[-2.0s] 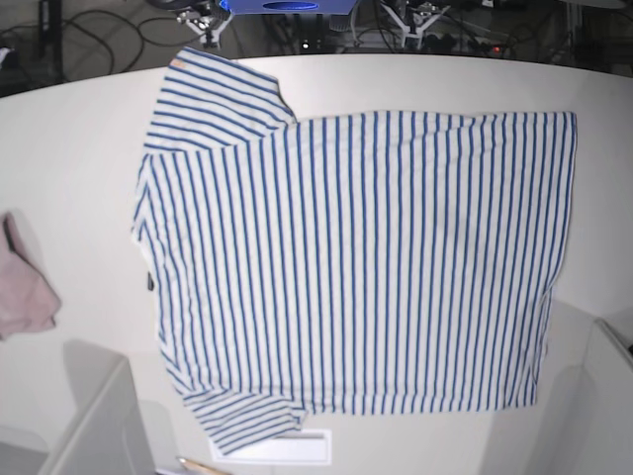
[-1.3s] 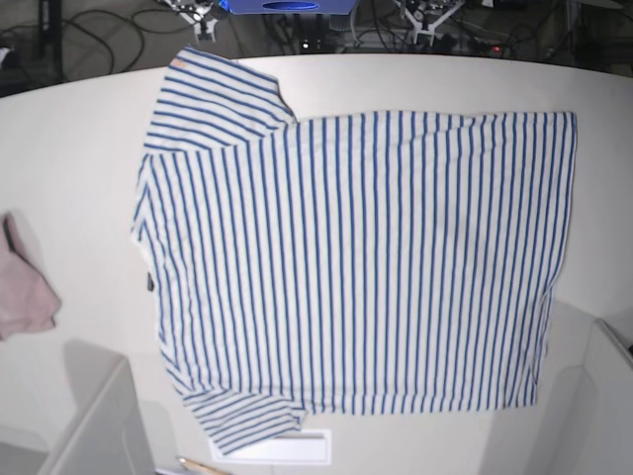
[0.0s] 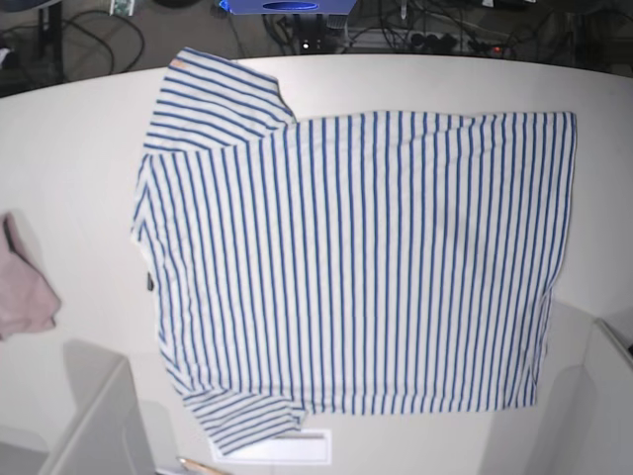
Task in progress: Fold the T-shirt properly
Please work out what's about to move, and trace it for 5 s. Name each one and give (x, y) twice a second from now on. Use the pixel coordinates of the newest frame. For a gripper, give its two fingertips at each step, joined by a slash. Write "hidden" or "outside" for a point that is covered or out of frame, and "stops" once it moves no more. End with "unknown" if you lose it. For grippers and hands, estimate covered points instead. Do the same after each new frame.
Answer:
blue and white striped T-shirt: (342, 254) (342, 254) (342, 254) (342, 254) (342, 254) (342, 254) (342, 254) (342, 254) (345, 247) (348, 252) (352, 264)
robot's left gripper: outside (523, 41)/(523, 41) (559, 90)/(539, 92) (617, 126)/(584, 129) (614, 102)/(584, 107) (603, 91)/(578, 101) (577, 120)/(555, 132) (555, 127)/(548, 131) (554, 123)/(552, 123) (566, 116)/(563, 117) (573, 156)/(571, 157)
robot's right gripper: outside (115, 104)/(114, 104) (175, 162)/(156, 152) (132, 148)/(115, 132) (178, 137)/(160, 126) (173, 125)/(172, 124) (174, 125)/(173, 124) (174, 125)/(173, 125) (171, 123)/(170, 123) (169, 112)/(168, 112) (165, 160)/(164, 159)

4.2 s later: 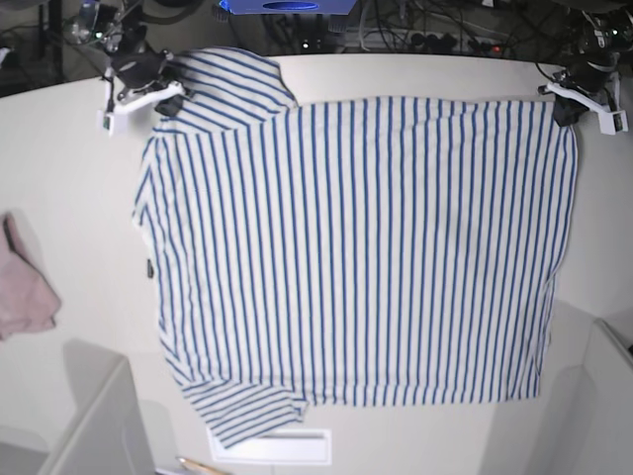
blue and white striped T-shirt: (346, 244) (350, 257) (353, 269) (356, 282) (353, 296) (353, 300) stops
robot's left gripper: (561, 120)/(559, 121) (567, 125)/(564, 126) (580, 169)/(578, 170) (583, 187)/(581, 187) (589, 200)/(587, 201) (578, 225)/(576, 226) (565, 253)/(563, 253) (563, 249)/(557, 251) (618, 218)/(586, 238) (610, 183)/(583, 203) (587, 184)/(565, 207)
robot's right gripper: (168, 116)/(167, 115) (160, 132)/(159, 131) (168, 181)/(167, 180) (174, 232)/(173, 232) (177, 268)/(176, 267) (170, 288)/(170, 287) (171, 297)/(170, 296) (171, 303)/(162, 289) (135, 252)/(131, 242) (152, 213)/(145, 189) (147, 229)/(140, 206)

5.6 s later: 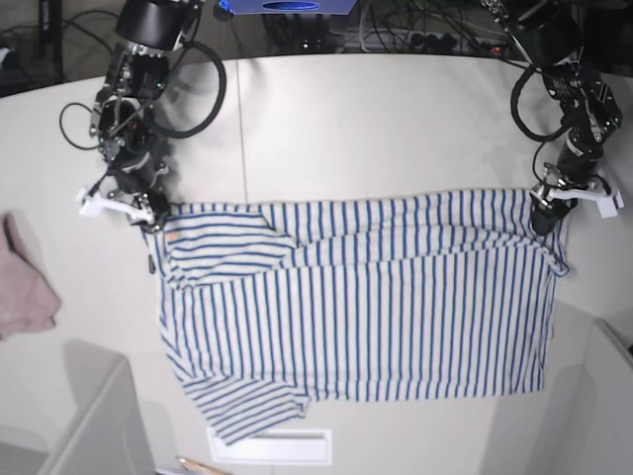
blue and white striped T-shirt: (351, 302) (353, 306) (355, 302) (357, 265) (358, 228) (359, 203) (359, 195) (359, 188) stops
robot's left gripper: (557, 205)/(537, 225) (551, 208)/(549, 210) (591, 245)/(590, 246) (594, 186)/(592, 187) (592, 144)/(590, 145) (587, 106)/(586, 106) (584, 96)/(582, 97) (584, 92)/(582, 93) (631, 78)/(599, 97) outside/(622, 179) (623, 202)/(623, 202)
robot's right gripper: (147, 224)/(142, 207) (139, 214)/(139, 212) (119, 264)/(119, 262) (138, 198)/(137, 196) (135, 132)/(134, 129) (134, 102)/(133, 99) (132, 96)/(131, 93) (132, 91)/(131, 89) (114, 99)/(107, 77) (115, 200)/(103, 180) (165, 313)/(150, 296)

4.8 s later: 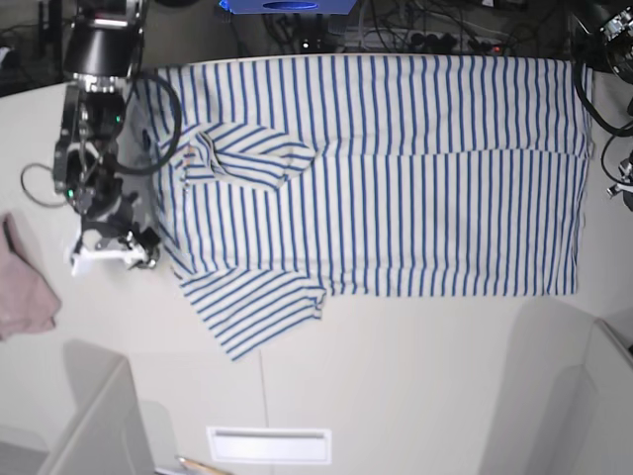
robot's left gripper: (626, 206)/(626, 206) (629, 194)/(628, 194) outside/(616, 200) (629, 249)/(596, 266) (610, 290)/(576, 306) (583, 274)/(548, 287) (573, 277)/(547, 286) (557, 284)/(554, 285) (567, 289)/(564, 290) (571, 273)/(568, 273) (586, 267)/(583, 267)
robot's right gripper: (146, 267)/(132, 248) (179, 323)/(161, 306) (220, 322)/(197, 312) (211, 312)/(211, 312) (211, 313)/(211, 312) (211, 313)/(210, 312) (211, 313)/(210, 312) (214, 318)/(213, 318) (215, 326)/(214, 325) (208, 323)/(208, 323) (206, 305)/(205, 305)

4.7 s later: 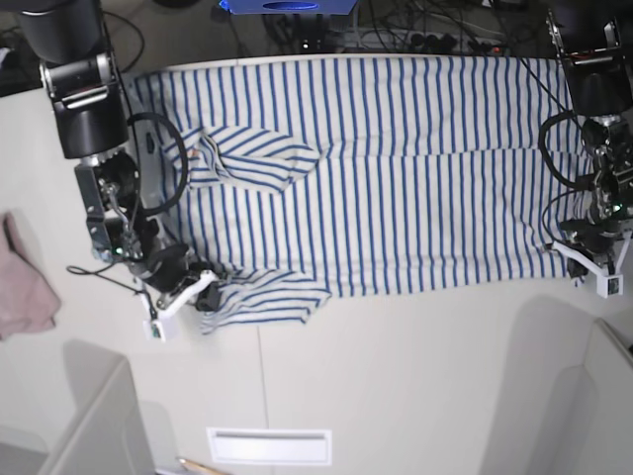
blue and white striped T-shirt: (362, 180) (365, 173) (365, 165) (366, 157) (363, 147) (360, 139) (360, 133) stops
robot's left gripper: (575, 270)/(572, 271) (593, 260)/(591, 261) (591, 262)/(588, 262) (586, 229)/(583, 229) (592, 204)/(589, 204) (585, 173)/(581, 172) (591, 154)/(588, 153) (591, 139)/(587, 138) (590, 134)/(587, 133) (590, 135)/(587, 134) outside/(597, 133)
robot's right gripper: (209, 313)/(209, 312) (206, 308)/(206, 308) (191, 293)/(191, 293) (199, 252)/(198, 252) (185, 227)/(184, 226) (165, 219)/(164, 219) (172, 166)/(171, 166) (161, 161)/(160, 161) (165, 155)/(164, 155) (172, 150)/(171, 150) (170, 171)/(156, 170)

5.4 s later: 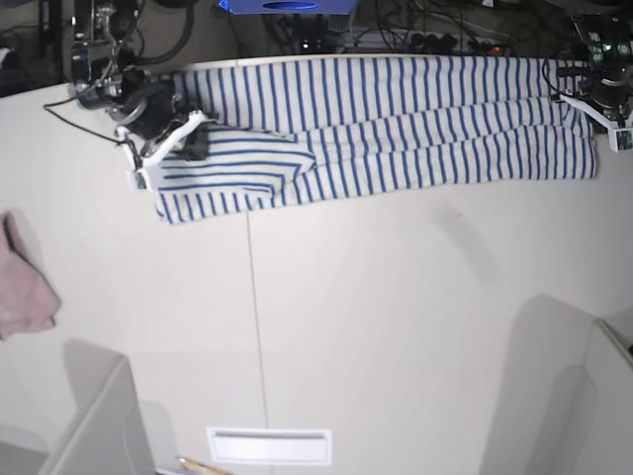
blue and white striped T-shirt: (359, 130) (357, 170) (351, 190) (346, 194) (346, 194) (346, 194) (357, 192) (373, 188) (352, 190) (342, 190) (336, 191)
robot's left gripper: (594, 130)/(594, 130) (572, 160)/(572, 160) (594, 225)/(594, 225) (605, 177)/(605, 177) (583, 192)/(542, 196) (570, 185)/(533, 194) (550, 188)/(546, 189) (594, 193)/(590, 193) (508, 188)/(503, 187) (438, 183)/(433, 182) (402, 197)/(396, 195)
robot's right gripper: (199, 161)/(199, 161) (186, 194)/(185, 194) (170, 239)/(170, 239) (189, 210)/(189, 210) (189, 206)/(189, 206) (189, 206)/(189, 206) (190, 197)/(190, 197) (205, 196)/(205, 196) (205, 195)/(205, 195) (207, 188)/(207, 188) (207, 188)/(207, 188)

